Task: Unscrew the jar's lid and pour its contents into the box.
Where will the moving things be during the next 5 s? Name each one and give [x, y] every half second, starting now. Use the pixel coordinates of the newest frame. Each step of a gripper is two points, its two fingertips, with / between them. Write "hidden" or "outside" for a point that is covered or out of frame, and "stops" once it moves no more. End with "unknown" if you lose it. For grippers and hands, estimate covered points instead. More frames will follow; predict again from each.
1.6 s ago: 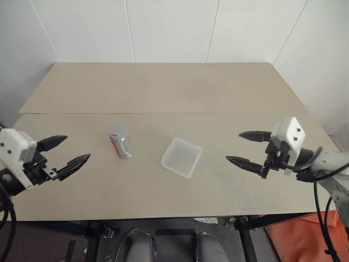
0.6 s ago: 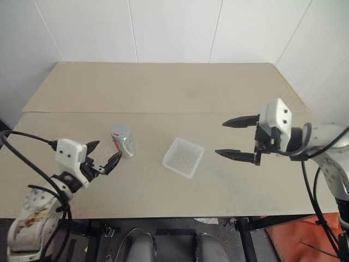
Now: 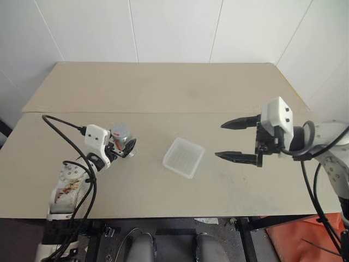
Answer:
silver jar with red stripe: [124, 142] [140, 134] [156, 125] [170, 119] [171, 121] [169, 133] [166, 137] [163, 132] [159, 129] [153, 130] [158, 128]
gray lid with red mark: [121, 131] [137, 120] [154, 110] [169, 102] [171, 105] [169, 117] [166, 121] [163, 117] [158, 114] [151, 115] [156, 113]
left gripper: [116, 130]/[136, 139] [136, 122]/[151, 133] [157, 114]/[165, 128] [174, 108]/[178, 124] [176, 110]/[180, 126] [175, 122]/[178, 139] [172, 127]/[175, 144] [169, 122]/[173, 138] [165, 118]/[169, 134] [159, 119]/[164, 135] [164, 117]/[169, 132]
right gripper: [221, 127]/[215, 154] [204, 114]/[195, 139] [188, 102]/[176, 125] [173, 92]/[158, 112] [166, 95]/[152, 110] [157, 110]/[155, 128] [153, 113]/[152, 134] [153, 105]/[145, 125] [159, 98]/[145, 118] [183, 96]/[170, 116] [168, 94]/[156, 118]

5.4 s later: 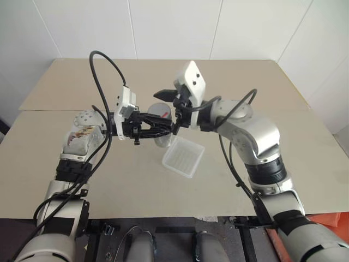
silver jar with red stripe: [161, 127] [151, 129] [153, 130] [156, 131] [156, 133] [155, 132] [152, 131] [150, 130] [154, 132] stops
gray lid with red mark: [159, 112] [148, 114] [152, 115] [155, 116] [155, 117] [153, 117] [150, 116] [148, 115] [152, 116] stops
left gripper: [166, 116]/[171, 132] [156, 118]/[161, 133] [159, 119]/[164, 135] [161, 120]/[166, 136] [162, 121]/[166, 137] [161, 121]/[165, 137] [158, 120]/[163, 136] [156, 120]/[161, 135] [160, 121]/[164, 136] stops
right gripper: [153, 96]/[140, 116] [178, 96]/[165, 116] [168, 94]/[154, 115] [157, 93]/[143, 114] [152, 96]/[138, 117] [154, 99]/[141, 121] [170, 100]/[156, 120] [183, 104]/[169, 123] [162, 104]/[149, 128] [154, 105]/[140, 127] [151, 108]/[138, 128]

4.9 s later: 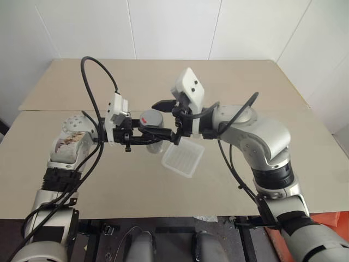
silver jar with red stripe: [153, 133] [153, 133] [154, 140] [160, 128] [165, 114] [184, 123] [184, 124] [160, 125] [144, 127] [141, 128] [140, 128]
gray lid with red mark: [151, 118] [152, 118] [190, 99] [217, 132] [233, 152] stops
left gripper: [159, 123]/[163, 139] [159, 123]/[164, 139] [160, 130]/[164, 146] [165, 119]/[171, 133] [170, 105]/[174, 120] [195, 125]/[191, 130] [193, 125]/[191, 130] [159, 121]/[168, 126] [133, 121]/[150, 128] [113, 132]/[127, 148] [101, 138]/[113, 159]
right gripper: [152, 107]/[138, 129] [149, 110]/[140, 126] [189, 91]/[178, 103] [219, 126]/[205, 137] [240, 138]/[226, 150] [225, 142]/[216, 158] [222, 138]/[215, 155] [225, 136]/[217, 155] [227, 136]/[220, 158] [230, 137]/[221, 159] [231, 138]/[222, 159]

